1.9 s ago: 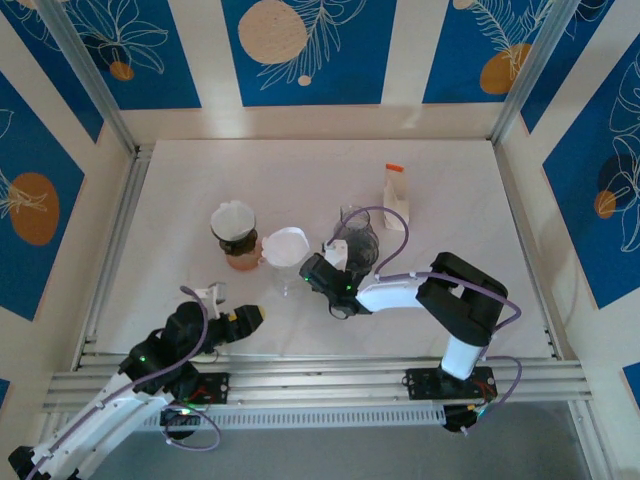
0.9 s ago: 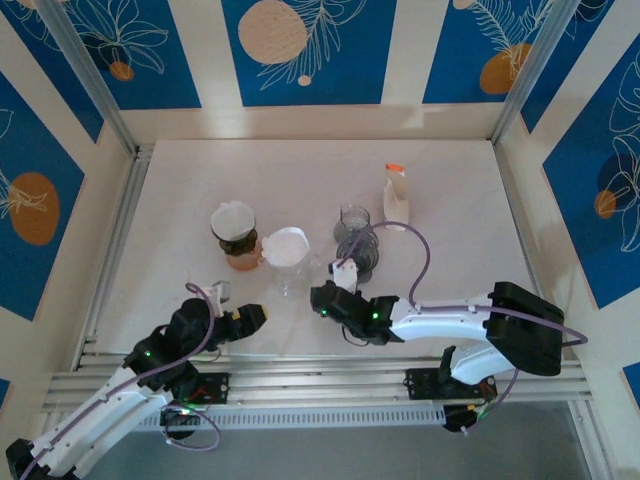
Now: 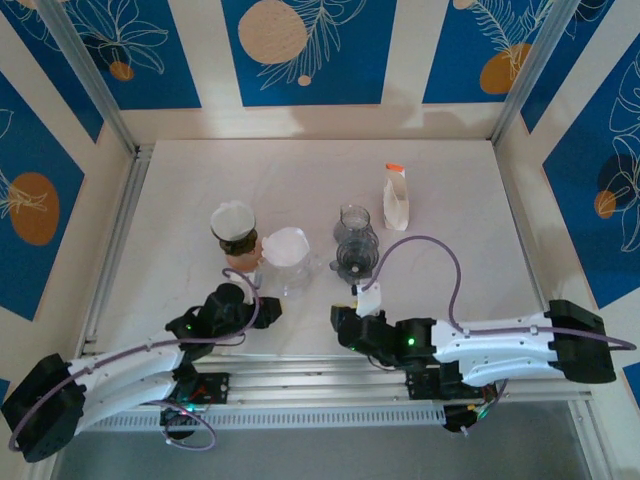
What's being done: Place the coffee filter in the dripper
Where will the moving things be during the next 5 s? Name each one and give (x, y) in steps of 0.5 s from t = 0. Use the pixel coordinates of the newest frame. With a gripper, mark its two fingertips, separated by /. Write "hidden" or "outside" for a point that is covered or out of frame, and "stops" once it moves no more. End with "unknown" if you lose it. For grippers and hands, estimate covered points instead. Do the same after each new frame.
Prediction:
clear glass carafe: (294, 276) (294, 276) (294, 276) (295, 274) (297, 266) (299, 258) (301, 251) stops
clear dripper with white filter: (286, 249) (286, 249) (286, 249) (287, 247) (292, 239) (295, 231) (297, 223) stops
robot's left gripper: (280, 304)/(283, 304) (283, 299)/(283, 299) (283, 296)/(283, 296) (291, 297)/(291, 297) (298, 288)/(298, 288) (300, 276)/(300, 276) (301, 269)/(302, 269) (293, 277)/(293, 277) (282, 284)/(282, 284) (255, 303)/(262, 302) (246, 312)/(268, 307)
robot's right gripper: (337, 305)/(354, 303) (354, 303)/(371, 302) (353, 304)/(371, 302) (356, 305)/(374, 303) (357, 304)/(376, 303) (358, 303)/(377, 302) (359, 303)/(377, 301) (360, 303)/(379, 302) (361, 287)/(385, 290) (368, 235)/(390, 242) (368, 225)/(387, 229)

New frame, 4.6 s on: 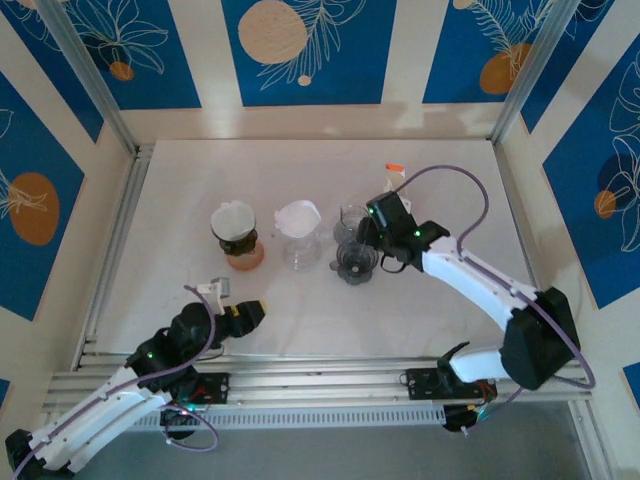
grey glass carafe: (355, 228) (356, 227) (357, 226) (359, 212) (356, 211) (341, 293) (330, 318) stops
grey plastic dripper: (356, 260) (356, 260) (356, 260) (356, 260) (356, 260) (356, 260) (356, 260) (356, 260) (355, 260) (352, 262) (347, 275)
robot's left gripper: (251, 307)/(265, 304) (245, 312)/(268, 308) (243, 315)/(265, 309) stops
robot's right gripper: (367, 230)/(388, 236) (366, 225)/(385, 228) (363, 212)/(378, 216) (373, 214)/(375, 214) (377, 204)/(379, 204) (356, 289)/(358, 289) (339, 302)/(341, 302) (337, 299)/(357, 292) (368, 250)/(390, 253) (369, 253)/(373, 253) (383, 251)/(384, 251)

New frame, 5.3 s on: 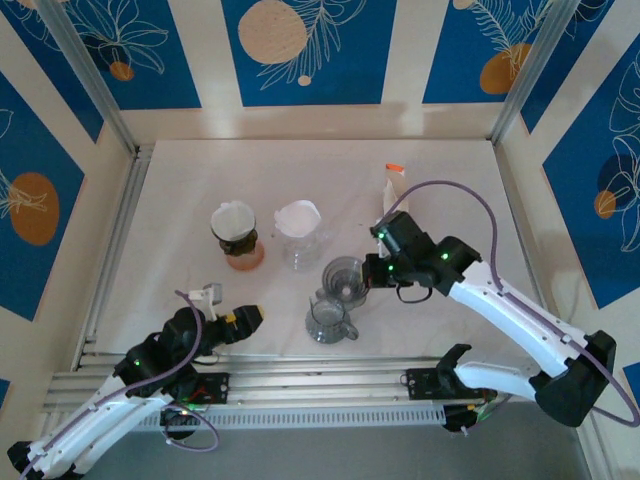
grey plastic dripper: (344, 282) (328, 300) stops
white paper coffee filter: (393, 202) (393, 202) (393, 202) (393, 202) hidden hidden hidden hidden hidden (381, 217) (368, 243)
robot's right gripper: (366, 274)/(367, 274) (349, 290)/(350, 290) (337, 291)/(352, 290) (362, 252)/(384, 253) (387, 207)/(398, 206) (393, 199)/(400, 198) (393, 197)/(399, 195) (394, 196)/(397, 195) (398, 194)/(398, 194) (393, 203)/(393, 202) (378, 242)/(378, 241)

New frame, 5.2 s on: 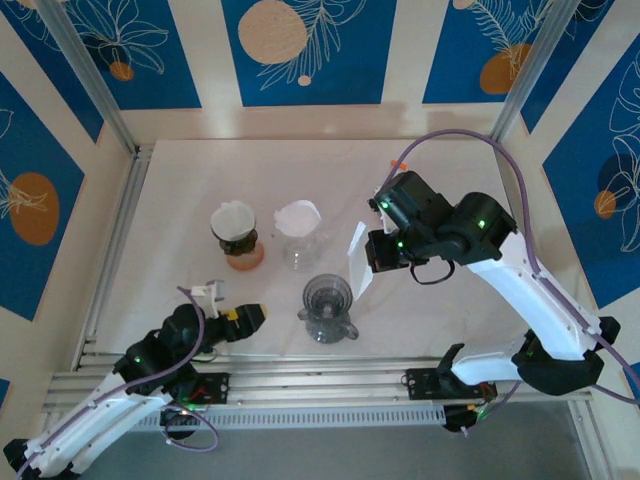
white paper coffee filter: (360, 261) (338, 290) (329, 297) (332, 297) (333, 296) (334, 294) (335, 292) (328, 293) stops
robot's left gripper: (242, 312)/(265, 308) (243, 310)/(266, 307) (244, 310)/(267, 308) (247, 307)/(269, 305) (255, 294)/(277, 293) (257, 291)/(279, 291) (258, 288)/(280, 289) (271, 287)/(292, 289) (287, 290)/(305, 293) (292, 292)/(308, 294) (293, 292)/(308, 295)
robot's right gripper: (372, 255)/(372, 255) (349, 281)/(349, 281) (342, 289)/(343, 289) (335, 284)/(355, 282) (345, 290)/(366, 289) (341, 289)/(350, 290) (344, 282)/(344, 282) (341, 292)/(341, 291) (342, 292)/(342, 292) (341, 292)/(342, 292) (342, 286)/(353, 282)

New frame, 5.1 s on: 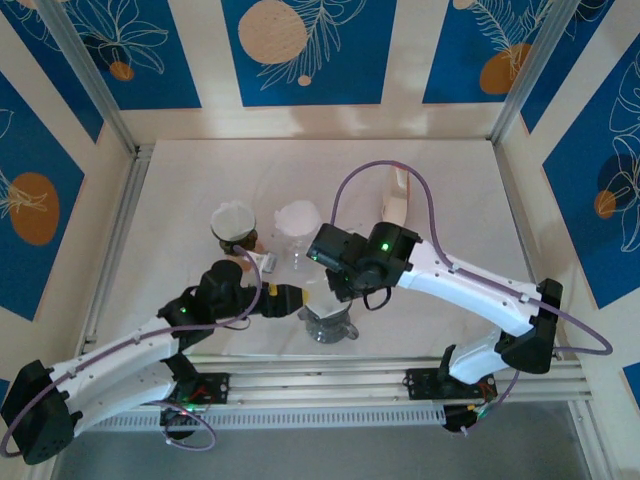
robot's right gripper: (343, 286)/(352, 283) (349, 291)/(349, 291) (345, 292)/(353, 289) (329, 289)/(355, 281) (331, 296)/(356, 289) (331, 301)/(356, 294) (330, 305)/(355, 298) (331, 305)/(356, 297) (339, 286)/(365, 280) (349, 278)/(376, 273) (351, 273)/(379, 269)

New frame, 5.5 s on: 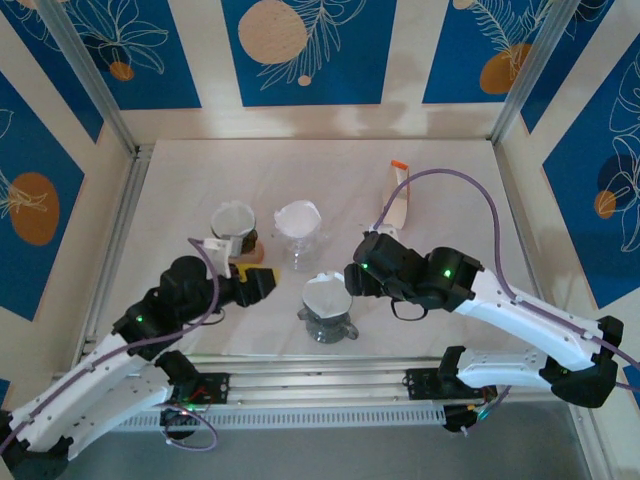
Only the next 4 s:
robot's left gripper: (262, 267)/(278, 270) (208, 246)/(208, 246) (201, 250)/(201, 250) (206, 257)/(206, 257) (208, 252)/(208, 252) (210, 222)/(210, 222) (218, 215)/(218, 215) (224, 216)/(224, 216) (231, 222)/(231, 222)
robot's right gripper: (353, 275)/(380, 271) (350, 274)/(376, 270) (374, 311)/(398, 307) (353, 342)/(371, 336) (351, 342)/(369, 337) (355, 341)/(372, 336) (358, 341)/(376, 336) stops

